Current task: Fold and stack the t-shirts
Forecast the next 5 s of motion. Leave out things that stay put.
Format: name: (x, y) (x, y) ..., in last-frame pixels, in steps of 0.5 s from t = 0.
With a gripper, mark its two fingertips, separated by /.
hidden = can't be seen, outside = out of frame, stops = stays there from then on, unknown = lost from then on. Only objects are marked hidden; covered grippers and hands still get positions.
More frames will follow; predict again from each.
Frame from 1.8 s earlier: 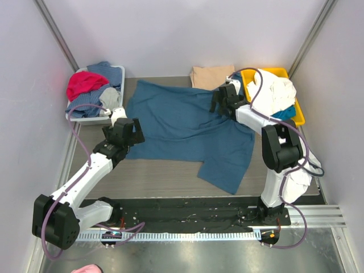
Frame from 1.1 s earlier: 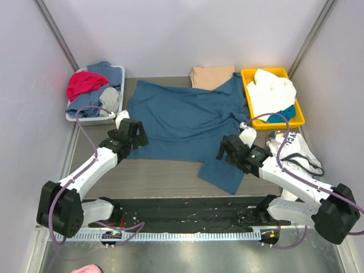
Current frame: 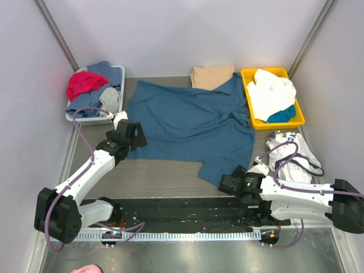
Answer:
robot's right gripper: (231, 182)/(244, 192) (230, 184)/(241, 193) (229, 185)/(239, 192) (231, 187)/(237, 191) (234, 190)/(234, 190) (233, 189)/(236, 191) (230, 186)/(237, 191) (230, 189)/(238, 194) stops

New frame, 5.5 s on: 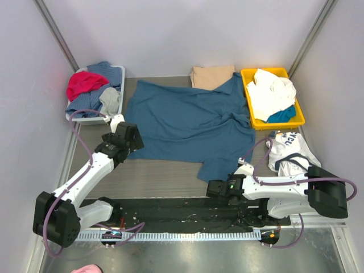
robot's left gripper: (118, 149)/(137, 142) (117, 149)/(136, 142) (111, 154)/(127, 145) (112, 158)/(124, 149) (109, 159)/(119, 151) (112, 159)/(119, 152) (113, 155)/(115, 153) (116, 153)/(116, 153) (117, 147)/(117, 147) (115, 151)/(115, 150) (112, 158)/(112, 158)
robot's right gripper: (229, 191)/(231, 192) (230, 191)/(230, 191) (229, 188)/(229, 189) (229, 188)/(229, 188) (229, 188)/(229, 188) (229, 188)/(229, 188) (229, 188)/(229, 188) (231, 186)/(231, 186) (236, 170)/(236, 170) stops

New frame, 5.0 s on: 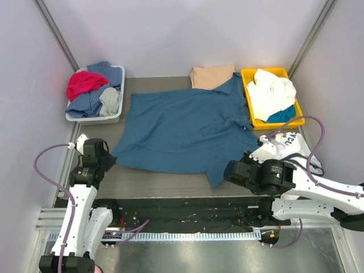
dark blue t-shirt: (192, 133) (192, 132) (191, 129) (191, 126) (191, 130) (193, 131) (194, 130) (195, 128) (196, 125) (195, 123) (194, 122)
robot's left gripper: (112, 158)/(112, 158) (107, 156)/(107, 156) (111, 158)/(111, 158) (114, 159)/(114, 159) (119, 158)/(119, 158) (133, 140)/(134, 140) (138, 134)/(138, 134) (144, 120)/(144, 120) (145, 121)/(145, 121) (136, 118)/(136, 118) (139, 124)/(139, 124)
robot's right gripper: (235, 167)/(235, 167) (232, 165)/(232, 165) (233, 152)/(233, 152) (239, 145)/(239, 145) (236, 146)/(236, 146) (234, 153)/(234, 153) (233, 153)/(233, 153) (233, 155)/(234, 155) (237, 155)/(237, 155) (239, 154)/(239, 154) (239, 153)/(239, 153)

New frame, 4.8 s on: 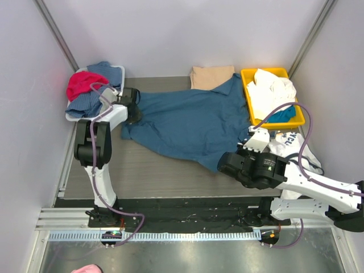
dark blue t-shirt: (195, 122) (193, 123) (191, 126) (190, 128) (189, 129) (190, 128) (190, 127) (194, 123) (196, 123) stops
robot's left gripper: (139, 120)/(139, 120) (133, 138)/(133, 138) (124, 155)/(124, 155) (116, 160)/(116, 160) (108, 163)/(108, 163) (109, 163)/(109, 163) (110, 159)/(110, 159) (108, 152)/(109, 151) (113, 145)/(113, 145) (117, 135)/(117, 135) (122, 126)/(122, 126)
robot's right gripper: (239, 154)/(239, 154) (239, 152)/(239, 152) (241, 151)/(241, 151) (247, 150)/(247, 150) (252, 149)/(252, 149) (252, 146)/(253, 146) (251, 139)/(251, 139) (260, 137)/(261, 137) (258, 130)/(258, 130) (256, 118)/(257, 118) (256, 116)/(256, 116)

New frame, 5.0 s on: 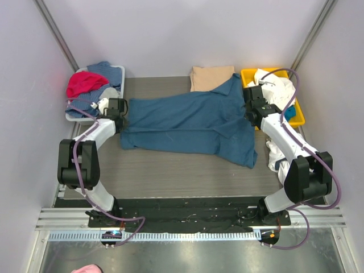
robot's left gripper: (122, 127)/(122, 127) (127, 121)/(127, 121) (126, 124)/(133, 119) (120, 119)/(135, 108) (118, 156)/(134, 146) (114, 147)/(130, 136) (116, 138)/(131, 129) (114, 140)/(126, 130) (120, 137)/(127, 130) (122, 135)/(127, 130) (124, 133)/(126, 131)
robot's right gripper: (256, 116)/(256, 116) (257, 120)/(257, 120) (255, 119)/(263, 122) (255, 115)/(267, 120) (239, 141)/(250, 144) (245, 146)/(254, 149) stops

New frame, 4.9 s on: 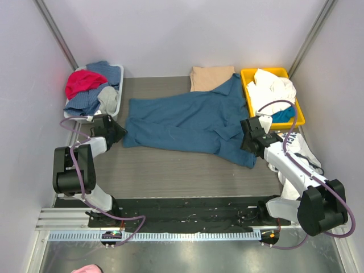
dark blue t-shirt: (198, 121) (198, 121) (197, 121) (197, 121) (197, 121) (197, 121) (196, 121) (195, 122) (193, 125) (193, 128) (192, 132)
robot's left gripper: (124, 133)/(126, 131) (124, 133)/(124, 133) (115, 135)/(115, 135) (115, 135)/(115, 135) (115, 135)/(115, 135) (115, 135)/(115, 135) (114, 136)/(114, 136) (113, 139)/(113, 139) (115, 149)/(115, 149) (116, 154)/(116, 154) (113, 158)/(113, 157)
robot's right gripper: (247, 147)/(257, 150) (251, 147)/(261, 151) (248, 152)/(257, 156) (242, 154)/(250, 158) (240, 156)/(248, 160) (243, 160)/(245, 162) (251, 159)/(251, 159) (261, 158)/(261, 158) (265, 158)/(265, 158) (265, 160)/(265, 161) (265, 162)/(266, 162)

